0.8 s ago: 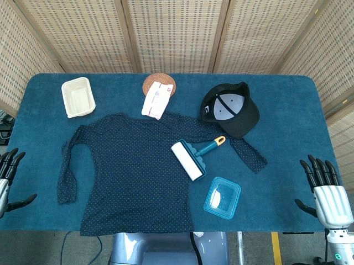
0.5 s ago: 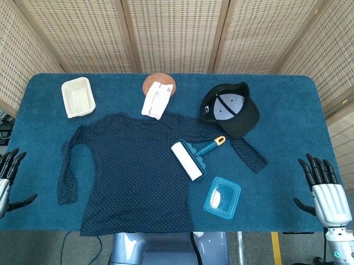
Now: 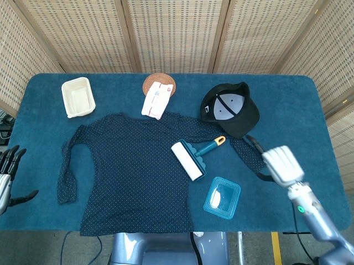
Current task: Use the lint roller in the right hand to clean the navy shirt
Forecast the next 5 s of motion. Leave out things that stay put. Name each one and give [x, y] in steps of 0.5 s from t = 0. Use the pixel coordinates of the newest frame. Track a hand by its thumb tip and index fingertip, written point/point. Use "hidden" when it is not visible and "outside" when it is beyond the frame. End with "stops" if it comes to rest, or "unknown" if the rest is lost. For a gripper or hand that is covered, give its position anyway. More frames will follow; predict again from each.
teal lint roller with white roll: [195, 157] [195, 157] [195, 157] [195, 157] [194, 157] [193, 157] [188, 153] [168, 154] [155, 156] [167, 154] [186, 149]
left robot hand: [38, 191]/[26, 149] [33, 186]/[18, 146] [32, 185]/[17, 145] [31, 185]/[16, 145] [32, 185]/[17, 145] [34, 185]/[19, 145] [36, 186]/[22, 146] [36, 186]/[23, 145] [35, 186]/[22, 145] [36, 186]/[23, 145] [38, 186]/[25, 146]
right robot hand: [256, 173]/[247, 135] [204, 158]/[187, 135] [203, 155]/[192, 140] [203, 153]/[197, 144] [204, 152]/[200, 145] [204, 152]/[201, 145] [202, 151]/[199, 143] [178, 153]/[176, 145] [161, 155]/[159, 148] [174, 152]/[171, 144] [193, 145]/[190, 138]

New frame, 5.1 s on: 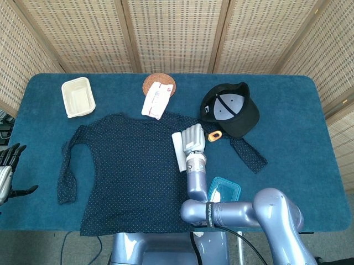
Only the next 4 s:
teal lint roller with white roll: [190, 148] [169, 158] [151, 168] [180, 152] [179, 152] [154, 167] [164, 163] [185, 156] [185, 157]
right robot hand: [197, 144]/[194, 136] [177, 154]/[173, 146] [163, 160]/[159, 151] [190, 145]/[186, 137] [190, 145]/[187, 137] [166, 158]/[163, 150] [177, 154]/[173, 147] [198, 150]/[192, 137] [205, 149]/[194, 114]

